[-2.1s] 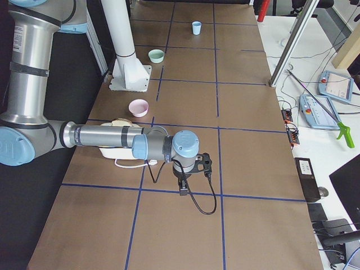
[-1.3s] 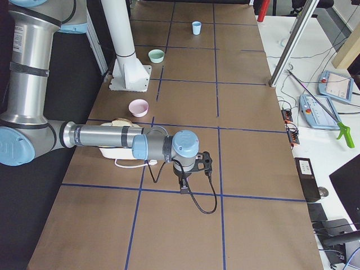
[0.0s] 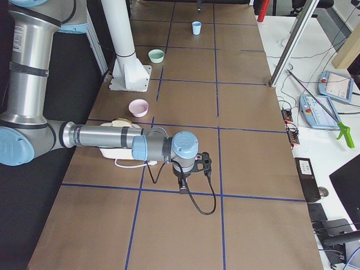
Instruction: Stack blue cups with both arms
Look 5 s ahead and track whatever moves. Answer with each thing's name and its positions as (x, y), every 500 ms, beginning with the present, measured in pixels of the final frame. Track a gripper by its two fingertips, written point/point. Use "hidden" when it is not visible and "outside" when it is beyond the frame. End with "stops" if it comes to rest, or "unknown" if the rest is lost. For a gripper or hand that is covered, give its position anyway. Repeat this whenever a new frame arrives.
light blue cup: (196, 28) (196, 28) (196, 28) (198, 31) (202, 37) (206, 43) (202, 69) (200, 74) stops
robot's left gripper: (200, 14)/(199, 18) (198, 20)/(197, 24) (197, 25)/(196, 29) (197, 29)/(197, 30) (201, 29)/(201, 29) (205, 42)/(205, 42) (201, 67)/(201, 68) (197, 73)/(197, 73) (197, 67)/(198, 72) (203, 41)/(201, 47) (213, 11)/(209, 16)
robot's right gripper: (180, 170)/(182, 189) (180, 170)/(182, 190) (180, 170)/(182, 190) (180, 170)/(182, 190) (180, 170)/(182, 190) (180, 170)/(182, 190) (180, 170)/(182, 190) (180, 170)/(182, 190) (181, 170)/(182, 189) (184, 168)/(187, 187) (185, 166)/(188, 185)

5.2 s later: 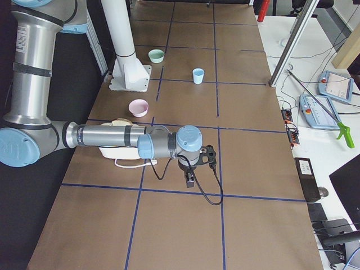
light blue cup: hidden hidden hidden (182, 149) (182, 149) (186, 140) (192, 130) (196, 115) (197, 89) (197, 65) (198, 66)
robot's left gripper: (213, 4)/(208, 8) outside outside stops
robot's right gripper: (186, 164)/(189, 183) (190, 151)/(192, 169) (192, 140)/(192, 156) (188, 145)/(188, 161) (180, 148)/(181, 163) (180, 153)/(180, 156) (184, 147)/(184, 148) (198, 116)/(198, 116) (197, 78)/(196, 78) (194, 67)/(194, 68) (195, 67)/(195, 68)

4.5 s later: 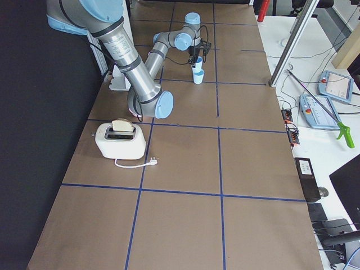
light blue cup: (197, 65) (198, 66) (198, 67) (198, 69) (198, 74) stops
robot's right gripper: (194, 67)/(194, 68) (195, 67)/(194, 68) (196, 67)/(196, 67) (199, 64)/(196, 70) (205, 68)/(202, 78) (215, 107)/(217, 119) (194, 156)/(198, 174) (179, 165)/(182, 184) stops

